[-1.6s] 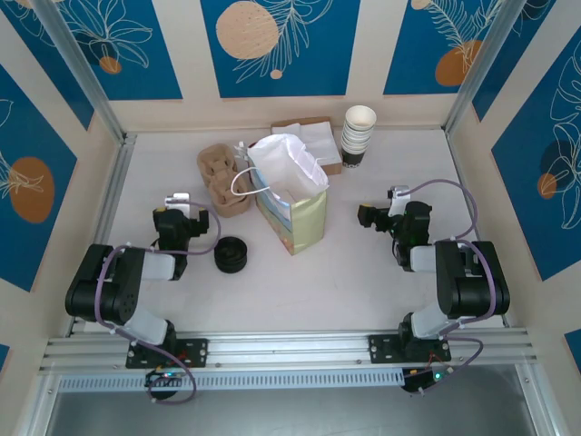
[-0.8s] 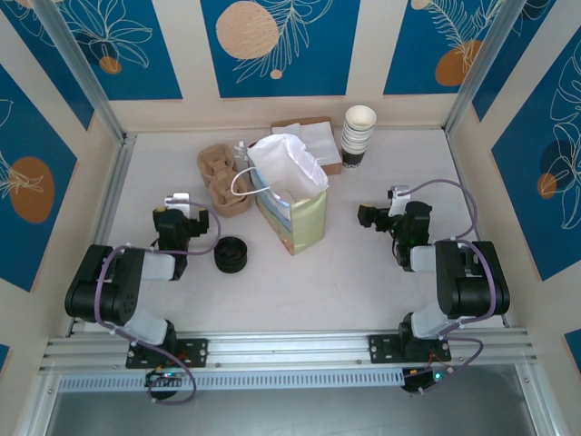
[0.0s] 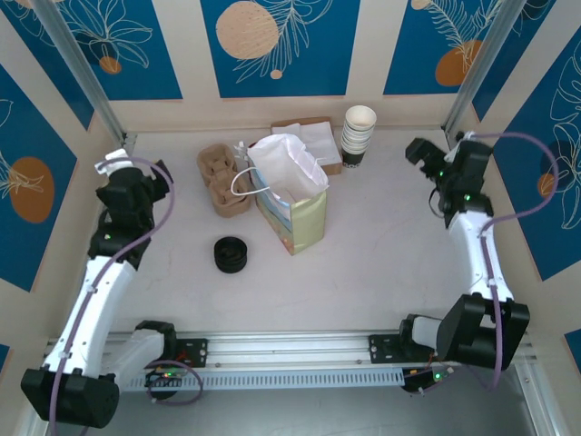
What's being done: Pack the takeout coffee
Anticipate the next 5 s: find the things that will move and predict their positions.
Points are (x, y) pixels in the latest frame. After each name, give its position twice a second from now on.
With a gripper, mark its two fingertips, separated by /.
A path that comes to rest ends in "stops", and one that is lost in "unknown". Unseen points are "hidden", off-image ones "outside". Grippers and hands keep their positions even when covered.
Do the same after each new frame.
green paper cup: (358, 128) (358, 128) (358, 128) (358, 128) (358, 128) (358, 128) (366, 110) (374, 90) (384, 118) (369, 200) (344, 256)
robot's left gripper: (116, 183)/(153, 166) (134, 201)/(171, 187) (149, 206)/(184, 194) (149, 206)/(184, 194) (150, 206)/(185, 194) (150, 207)/(185, 196) (149, 207)/(184, 195) (148, 203)/(184, 191) (154, 206)/(188, 195) (168, 227)/(198, 215) (183, 238)/(210, 226)
robot's right gripper: (415, 146)/(440, 164) (393, 117)/(411, 132) (378, 115)/(389, 123) (370, 118)/(377, 122) (371, 119)/(376, 123) (371, 121)/(375, 124) (375, 114)/(376, 114) (391, 91)/(391, 91) (411, 111)/(411, 112) (395, 202)/(395, 202) (364, 255)/(365, 256)

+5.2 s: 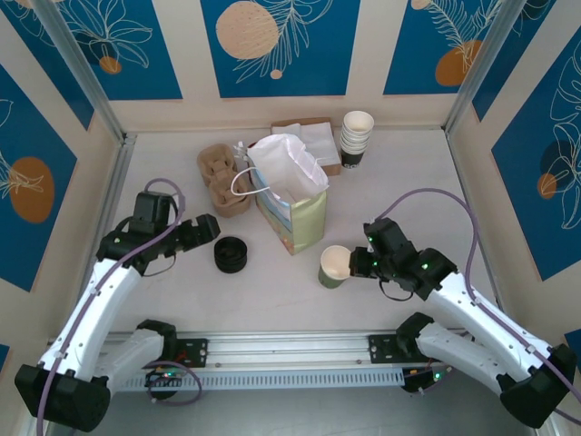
green paper cup: (334, 267) (318, 271) (306, 273) stops
black cup lid: (231, 250) (231, 250) (231, 250) (231, 250) (231, 250) (231, 250) (231, 250) (232, 251) (233, 246) (234, 241) (249, 249)
robot's left gripper: (188, 240)/(215, 229) (194, 244)/(221, 236) (193, 248)/(221, 239) (195, 249)/(222, 241) (198, 247)/(224, 240) (206, 245)/(225, 241) (211, 248)/(226, 246) (216, 249)/(225, 248) (217, 248)/(222, 248) (213, 241)/(216, 240) (217, 243)/(220, 244)
robot's right gripper: (354, 260)/(354, 260) (334, 262)/(334, 262) (323, 264)/(323, 264) (316, 261)/(326, 261) (319, 249)/(335, 248) (334, 242)/(348, 242) (342, 245)/(356, 246) (344, 246)/(358, 247) (344, 248)/(359, 249) (342, 246)/(356, 248) (343, 235)/(357, 238)

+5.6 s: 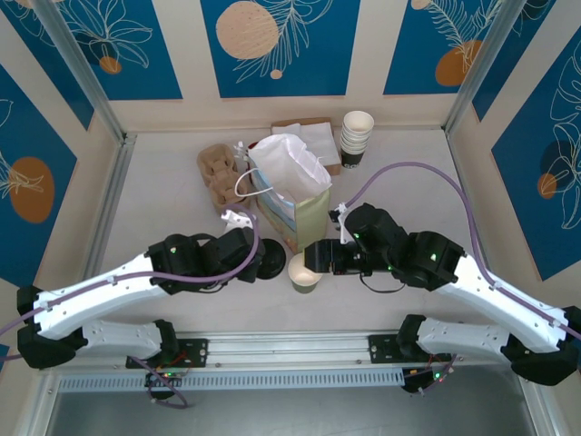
black cup lid: (267, 259) (281, 259) (288, 262) (291, 262) (297, 262) (320, 254) (341, 253) (341, 265) (340, 268) (334, 271) (334, 267)
robot's left gripper: (248, 254)/(252, 255) (262, 254)/(266, 255) (269, 257)/(273, 258) (272, 257)/(276, 258) (279, 258)/(283, 259) (279, 243)/(303, 255) (297, 222)/(314, 254) (319, 250)/(317, 281) (325, 260)/(321, 280) (327, 264)/(323, 278) (323, 263)/(320, 271)
robot's right gripper: (305, 257)/(321, 257) (299, 262)/(313, 260) (300, 264)/(313, 262) (302, 264)/(313, 263) (308, 257)/(312, 257) (330, 251)/(330, 251) (353, 257)/(353, 257) (352, 271)/(352, 271) (349, 273)/(350, 273) (344, 275)/(345, 275) (343, 273)/(343, 273)

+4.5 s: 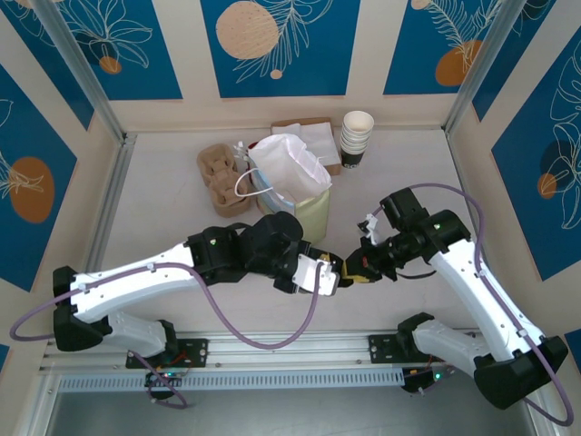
black cup lid: (334, 271) (334, 267) (334, 263) (329, 253) (317, 254) (297, 256) (298, 260) (300, 263) (301, 264) (305, 266) (307, 267)
robot's left gripper: (327, 264)/(323, 278) (323, 263)/(320, 272) (321, 265)/(320, 267) (317, 254)/(317, 255) (306, 255)/(306, 255) (286, 257)/(286, 257) (283, 259)/(283, 259) (289, 261)/(289, 261) (286, 261)/(289, 261) (286, 263)/(290, 263) (286, 266)/(291, 265)
robot's right gripper: (344, 275)/(345, 275) (343, 273)/(343, 273) (342, 264)/(347, 267) (351, 242)/(365, 250) (356, 235)/(368, 244) (348, 242)/(357, 251) (340, 252)/(349, 260) (334, 254)/(342, 261) (324, 256)/(334, 264) (318, 256)/(328, 263) (315, 258)/(326, 265)

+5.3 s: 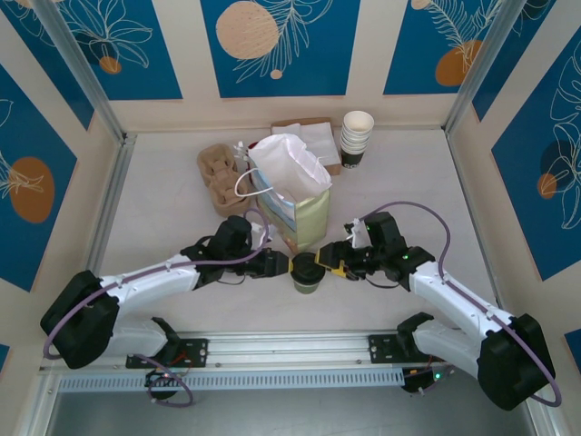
robot's left gripper: (286, 268)/(292, 267) (282, 259)/(295, 258) (282, 259)/(298, 259) (285, 267)/(303, 268) stops

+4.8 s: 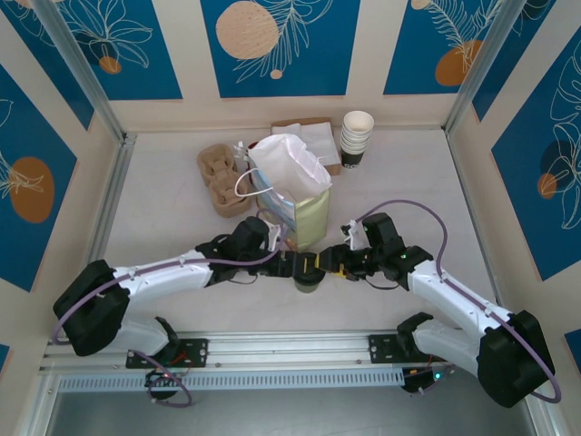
pastel paper bag with handles: (290, 192) (290, 192) (290, 192) (290, 192) (290, 192) (300, 188) (317, 183) (328, 183) stops
robot's left gripper: (290, 267)/(305, 267) (285, 256)/(302, 258) (266, 239)/(288, 247) (242, 222)/(269, 231) (234, 221)/(263, 230) (233, 221)/(261, 230) (232, 220)/(261, 229) (230, 219)/(259, 226) (225, 219)/(255, 222) (272, 238)/(302, 254) (293, 254)/(320, 277)
robot's right gripper: (316, 264)/(327, 269) (318, 249)/(331, 254) (340, 210)/(355, 214) (328, 167)/(342, 172) (313, 168)/(326, 170) (327, 168)/(330, 168) (347, 172)/(348, 172) (357, 172)/(358, 172) (355, 173)/(362, 175) (359, 164)/(376, 169) (374, 162)/(391, 168)

